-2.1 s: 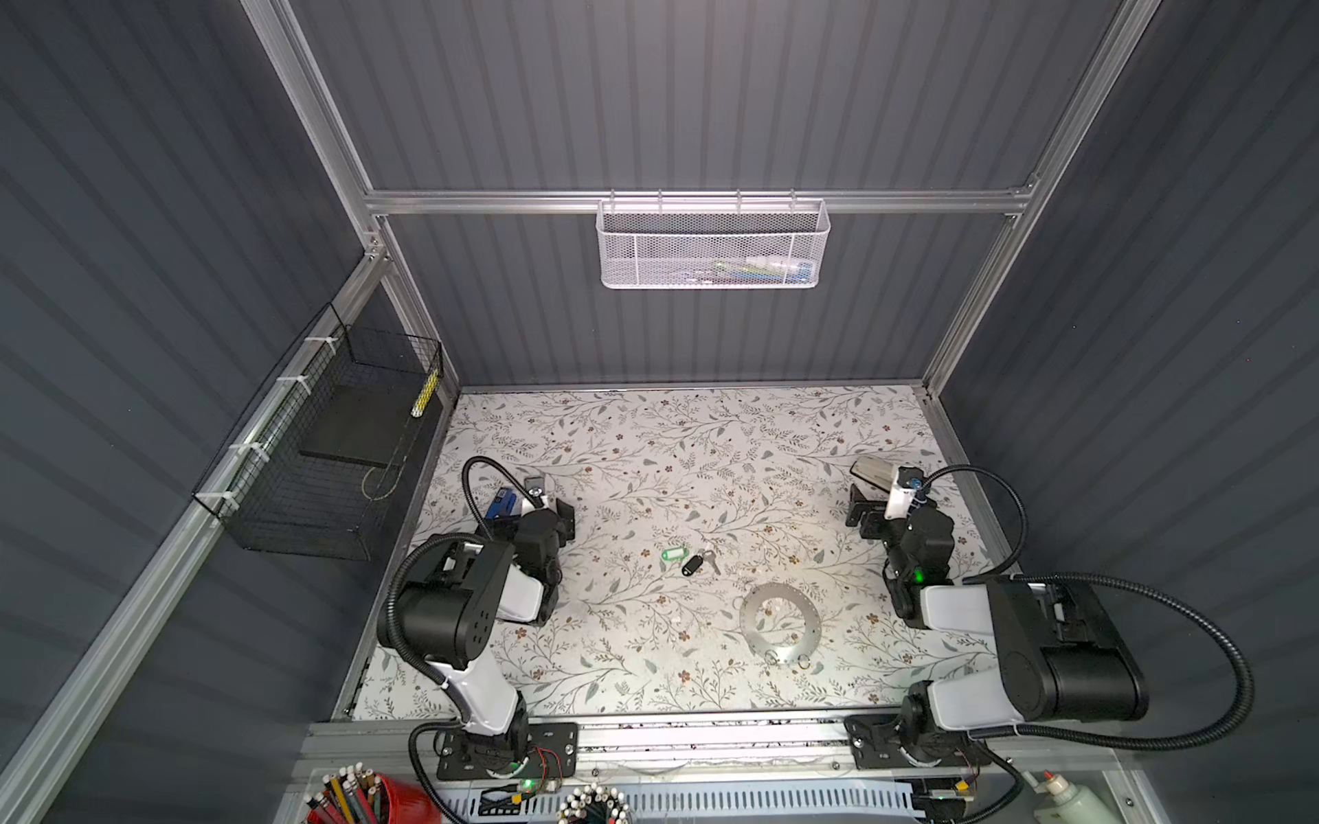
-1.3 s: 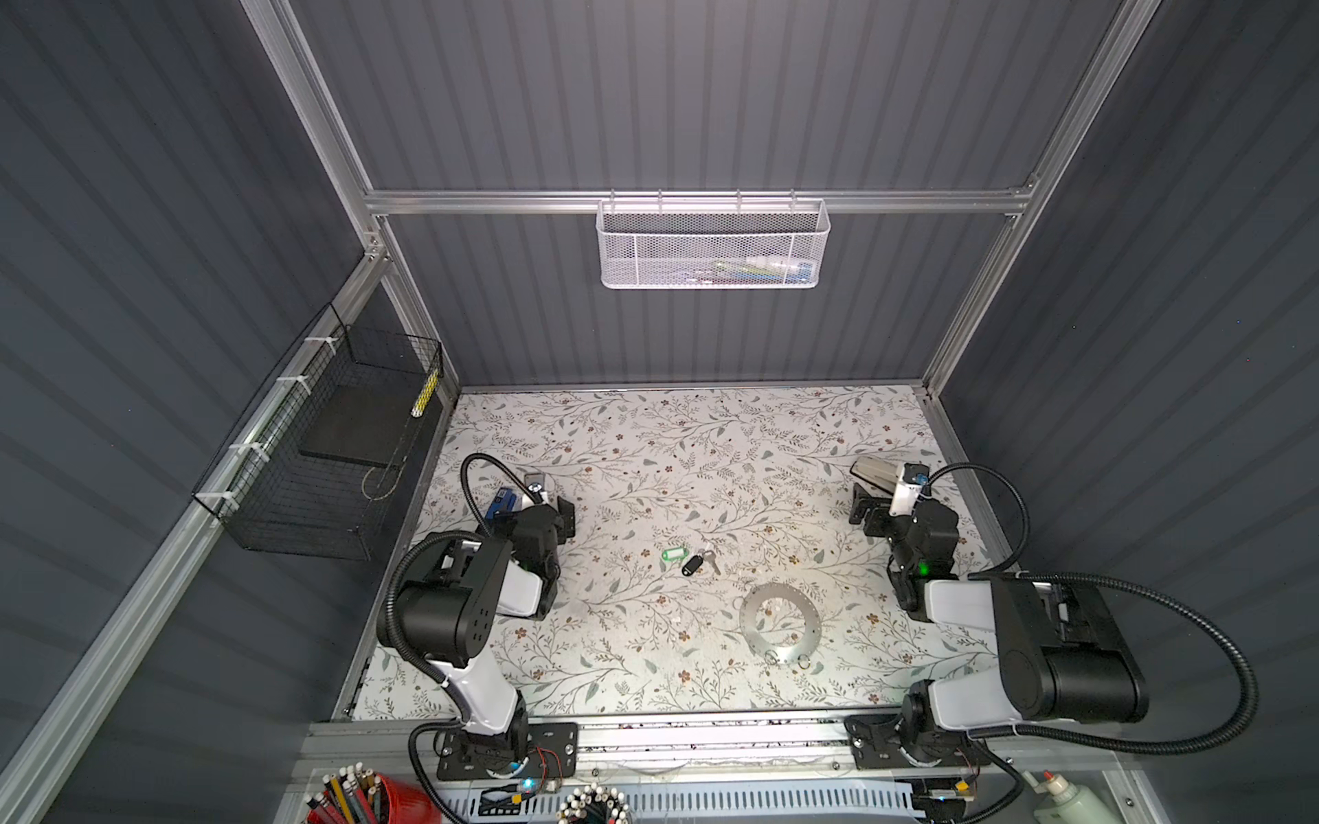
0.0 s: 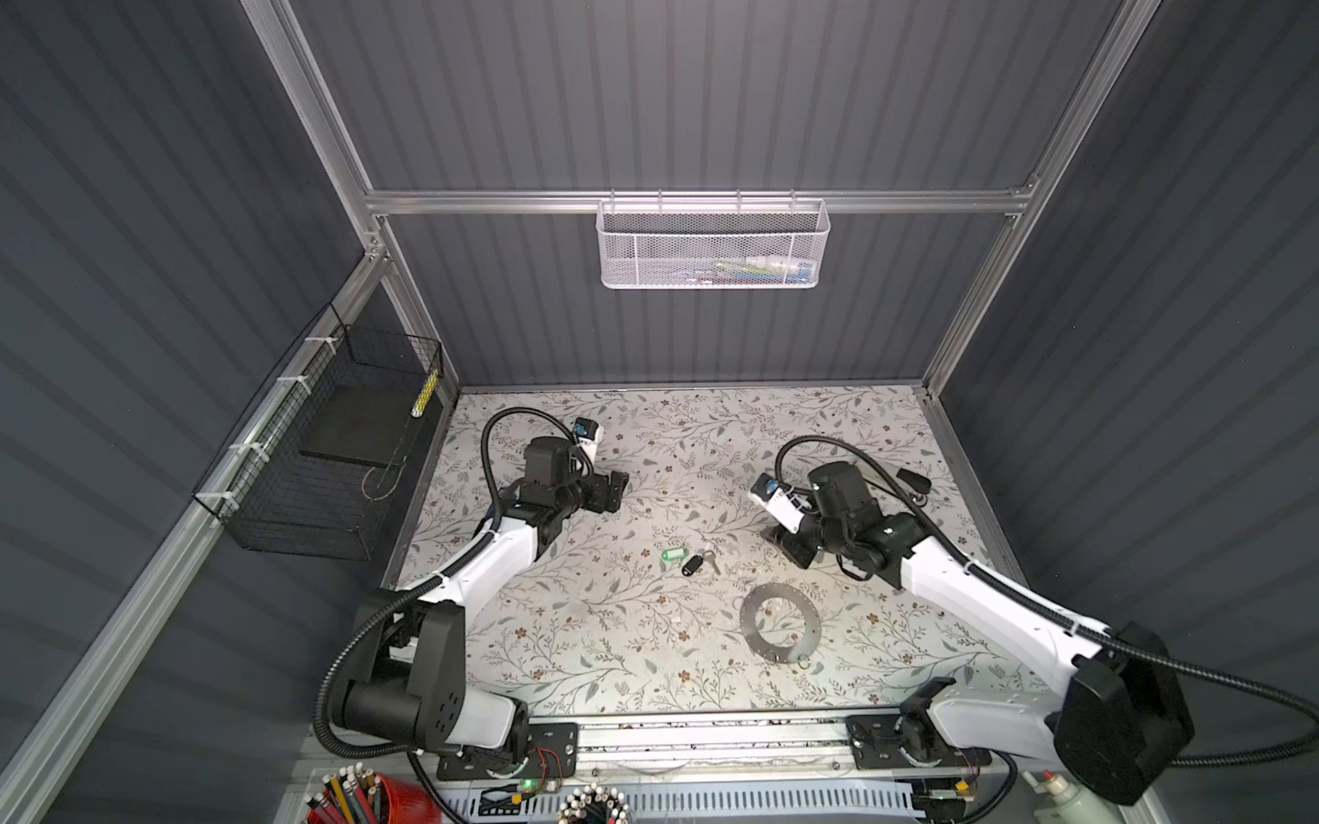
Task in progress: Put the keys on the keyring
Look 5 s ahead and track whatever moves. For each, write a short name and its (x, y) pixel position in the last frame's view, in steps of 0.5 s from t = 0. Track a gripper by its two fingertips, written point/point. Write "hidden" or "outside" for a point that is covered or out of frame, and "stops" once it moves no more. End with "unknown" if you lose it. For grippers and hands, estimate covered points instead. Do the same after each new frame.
large flat metal keyring: (781, 622) (781, 622) (781, 622) (781, 622) (776, 616) (767, 606) (745, 585) (738, 579) (728, 579) stops
robot's left gripper: (586, 467)/(626, 477) (587, 470)/(624, 479) (590, 469)/(622, 476) (593, 468)/(624, 475) (594, 469)/(624, 476) (602, 470)/(631, 477) (652, 495)/(665, 511) (680, 525)/(684, 538) (701, 554)/(702, 565) (716, 561)/(717, 570) (720, 555)/(721, 565)
robot's right gripper: (763, 534)/(775, 517) (750, 578)/(759, 563) (753, 589)/(757, 583) (755, 593)/(760, 586) (755, 593)/(755, 593) (750, 572)/(750, 572) (740, 557)/(740, 556) (733, 552)/(733, 552) (729, 556)/(729, 556) stops

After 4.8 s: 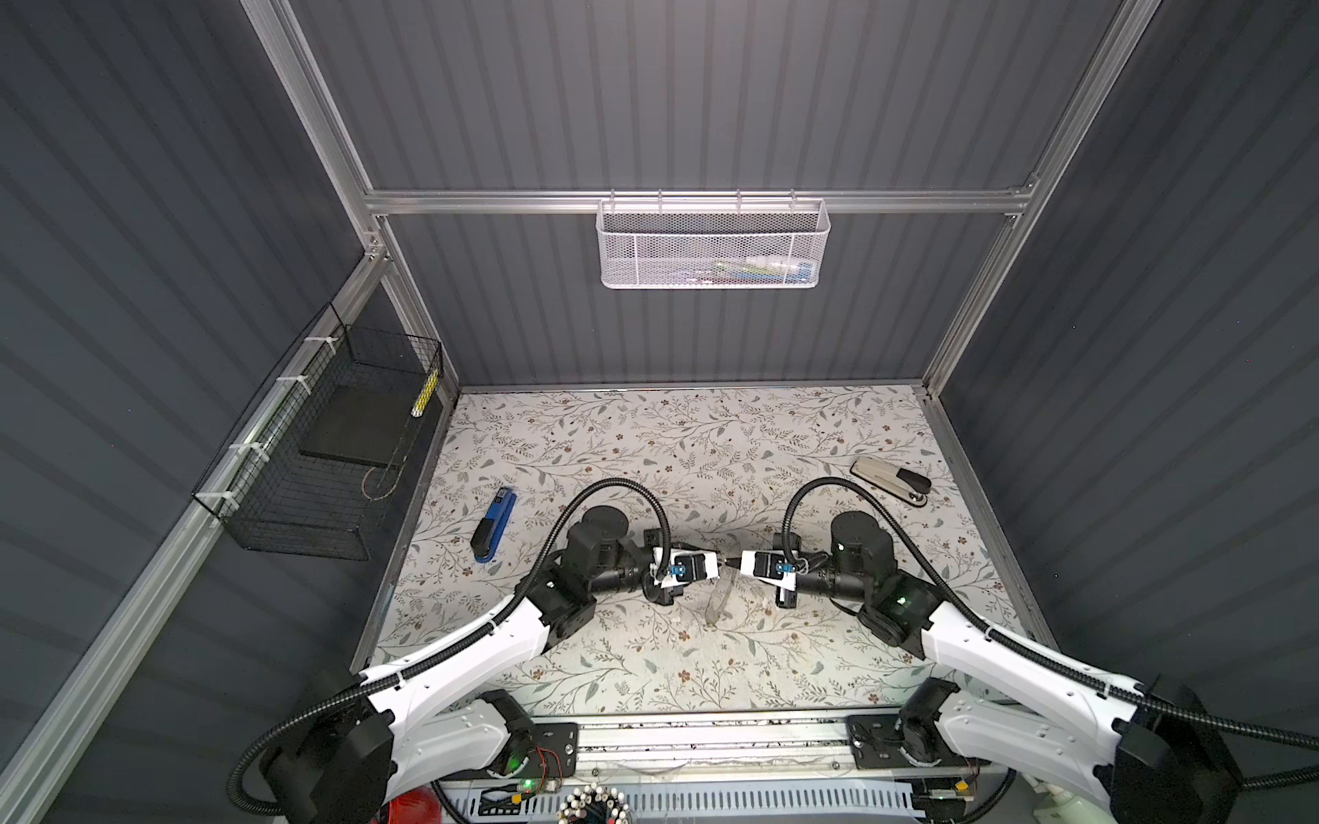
robot's right gripper: (727, 562)/(727, 562) (727, 564)/(727, 563) (730, 575)/(732, 552) (749, 572)/(753, 553) stops

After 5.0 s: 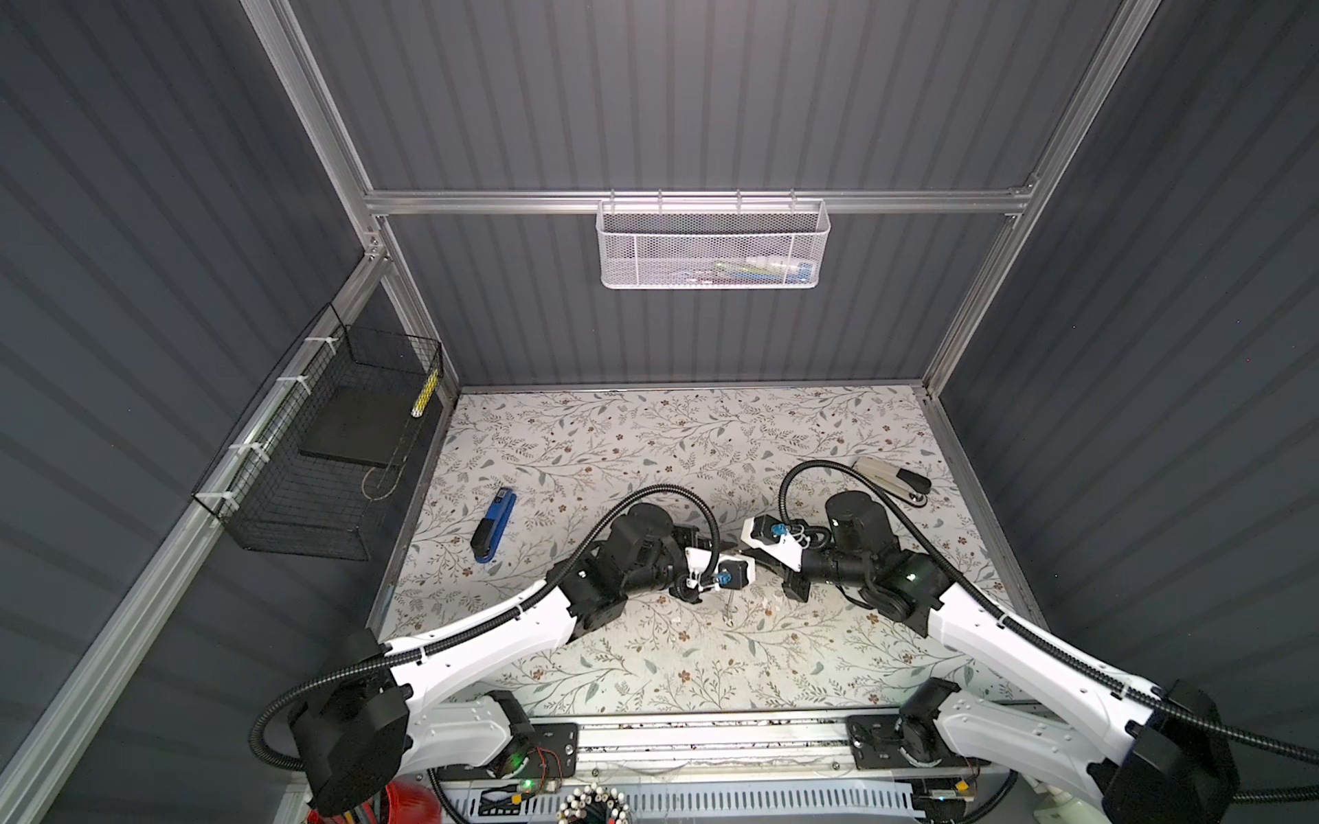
robot's left gripper: (736, 546)/(736, 560) (738, 551)/(738, 556) (736, 554)/(736, 555) (729, 528)/(729, 529) (734, 529)/(734, 530) (735, 534)/(735, 535) (736, 538)/(736, 538) (736, 540)/(736, 541) stops

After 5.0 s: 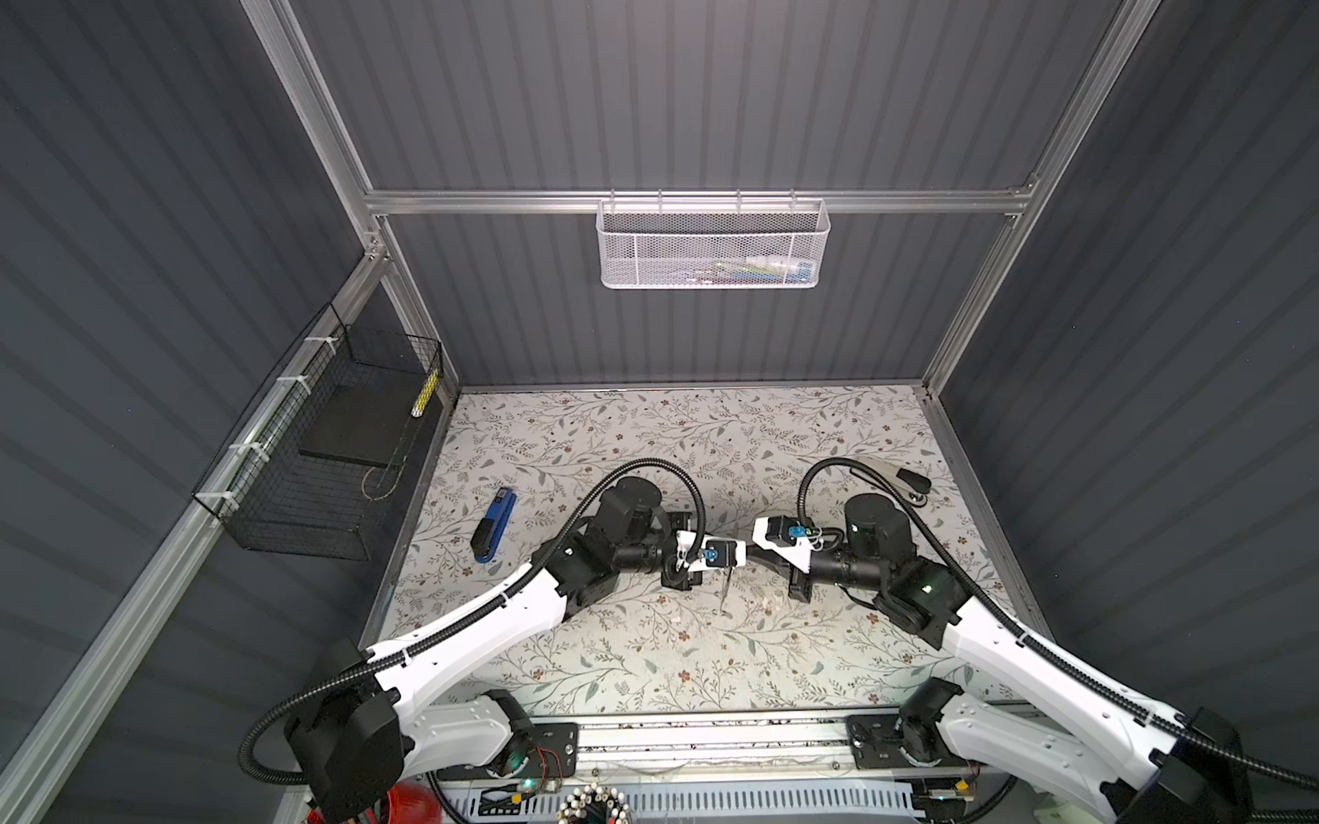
large flat metal keyring: (732, 566) (738, 566) (738, 565) (738, 563) (686, 528) (664, 517) (636, 501) stops
robot's left gripper: (732, 545)/(732, 550) (735, 544)/(735, 545) (731, 542)/(731, 543) (726, 537)/(726, 538) (682, 504)/(683, 504) (649, 487)/(649, 488) (617, 470)/(618, 470) stops
robot's right gripper: (741, 553)/(741, 552) (743, 561)/(748, 536) (752, 570)/(761, 541) (749, 566)/(757, 541) (742, 552)/(752, 535) (725, 542)/(731, 531) (711, 548)/(711, 537) (706, 550)/(705, 537) (705, 557)/(703, 544) (701, 556)/(699, 544) (703, 564)/(701, 555)

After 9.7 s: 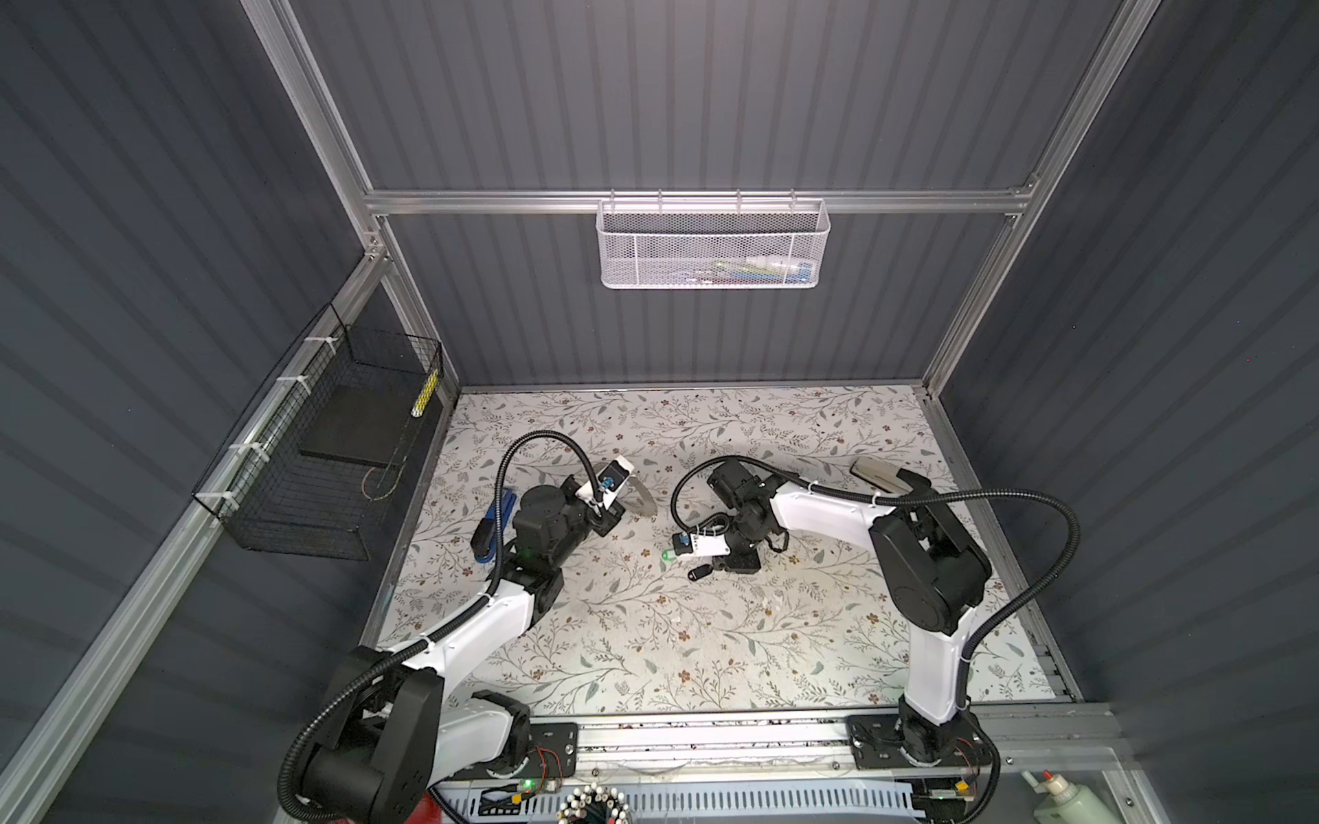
large flat metal keyring: (631, 494) (653, 509) (673, 520) (696, 532) (714, 545) (716, 549) (724, 557) stops
key with black tag: (705, 569) (723, 560) (739, 550) (748, 542) (739, 545) stops
robot's left gripper: (621, 469)/(621, 470) (632, 475)/(633, 475) (676, 504)/(676, 505) (704, 520)/(704, 520) (714, 527)/(714, 527) (723, 533)/(723, 534) stops
robot's right gripper: (716, 568)/(716, 567) (724, 555)/(724, 555) (734, 542)/(734, 541) (747, 537)/(747, 537) (739, 539)/(739, 538) stops

